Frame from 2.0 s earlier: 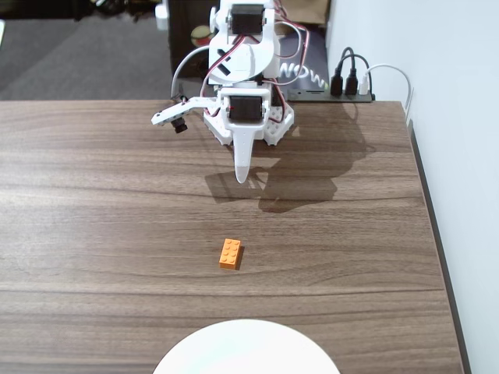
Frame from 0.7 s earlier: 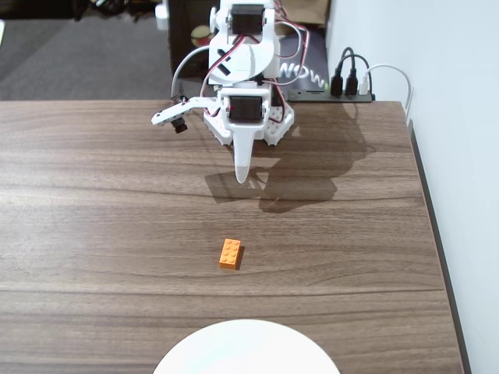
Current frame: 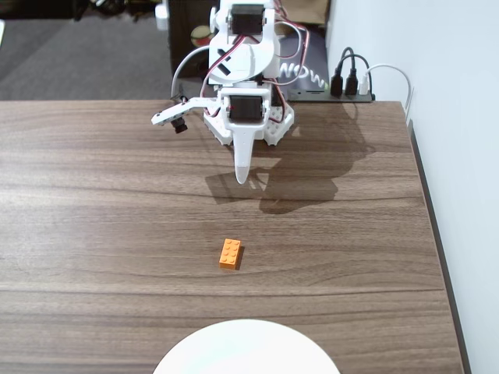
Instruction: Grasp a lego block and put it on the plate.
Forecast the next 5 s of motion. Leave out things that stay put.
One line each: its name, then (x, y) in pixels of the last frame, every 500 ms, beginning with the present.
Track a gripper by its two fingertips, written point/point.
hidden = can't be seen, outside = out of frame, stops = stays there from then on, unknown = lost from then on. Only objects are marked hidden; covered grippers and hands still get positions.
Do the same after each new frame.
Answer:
orange lego block: (230, 254) (230, 254) (230, 254) (230, 254) (230, 254) (230, 254) (230, 254) (230, 254) (236, 257) (242, 260) (242, 260)
gripper: (242, 183)/(242, 183) (227, 180)/(227, 180) (208, 180)/(208, 180) (203, 185)/(203, 185) (194, 196)/(194, 196) (186, 214)/(187, 214) (208, 222)/(208, 222) (208, 240)/(208, 240) (220, 249)/(220, 249) (235, 251)/(235, 251) (240, 251)/(240, 251)

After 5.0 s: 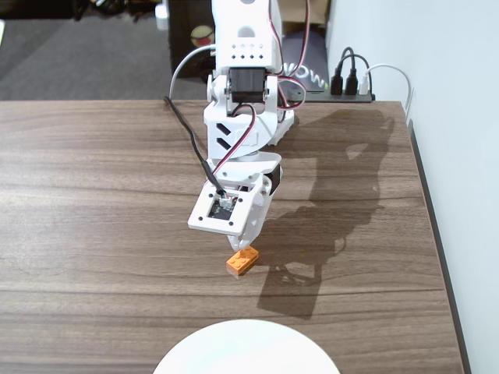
gripper: (240, 251)/(240, 251) (246, 242)/(246, 242) (243, 243)/(243, 243) (253, 259)/(254, 260) (249, 252)/(250, 253) (247, 252)/(247, 253) (235, 252)/(238, 260) (232, 249)/(234, 260) (228, 256)/(229, 270) (234, 263)/(236, 276) (241, 264)/(242, 273)

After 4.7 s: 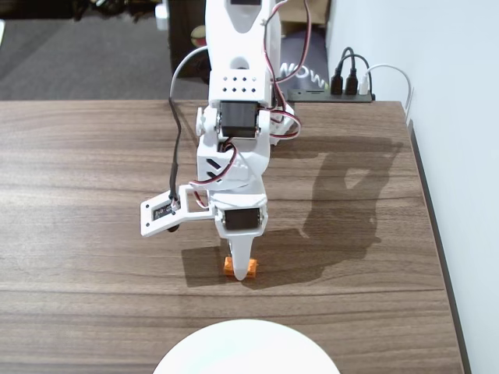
orange lego block: (240, 267) (241, 265) (236, 262) (225, 257) (219, 255) (214, 260) (206, 291) (215, 325) (229, 344) (230, 349) (236, 360)
gripper: (238, 264)/(239, 276) (241, 264)/(242, 271) (240, 264)/(242, 271) (226, 260)/(232, 266) (215, 257)/(225, 260) (210, 259)/(221, 261) (200, 294)/(212, 296) (217, 335)/(229, 337) (225, 350)/(237, 352) (225, 352)/(238, 355) (225, 351)/(244, 355)

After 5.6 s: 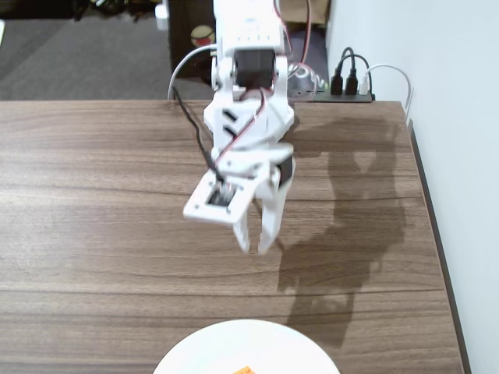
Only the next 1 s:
gripper: (249, 255)/(258, 257) (264, 211)/(264, 211) (273, 194)/(274, 194)

